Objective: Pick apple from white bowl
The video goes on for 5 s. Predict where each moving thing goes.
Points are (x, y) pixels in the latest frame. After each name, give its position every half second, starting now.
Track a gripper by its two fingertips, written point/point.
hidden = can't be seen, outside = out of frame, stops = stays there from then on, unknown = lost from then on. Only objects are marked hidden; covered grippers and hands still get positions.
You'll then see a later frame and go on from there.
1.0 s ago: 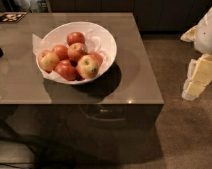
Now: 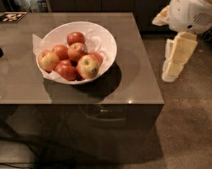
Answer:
robot gripper: (168, 79)/(154, 22) (151, 70)/(137, 15) (146, 71)/(133, 17) (126, 74)/(114, 27) (122, 71)/(107, 23) (108, 80)/(93, 30) (107, 82)/(92, 33) (105, 85)/(91, 36) (106, 86)/(92, 39) (106, 88)/(92, 42) (103, 87)/(88, 43)

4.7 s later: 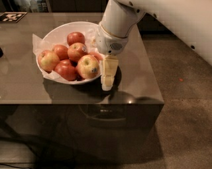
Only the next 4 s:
yellow-red apple with sticker: (88, 67) (88, 67) (88, 67) (88, 67) (88, 68) (87, 69) (89, 68) (92, 58) (93, 39)
robot gripper: (106, 88)/(93, 43) (102, 87)/(86, 43) (98, 87)/(83, 47) (95, 89)/(82, 53) (91, 87)/(82, 57) (88, 83)/(82, 60) (90, 78)/(85, 57) (93, 69)/(87, 48) (93, 49)/(88, 28)

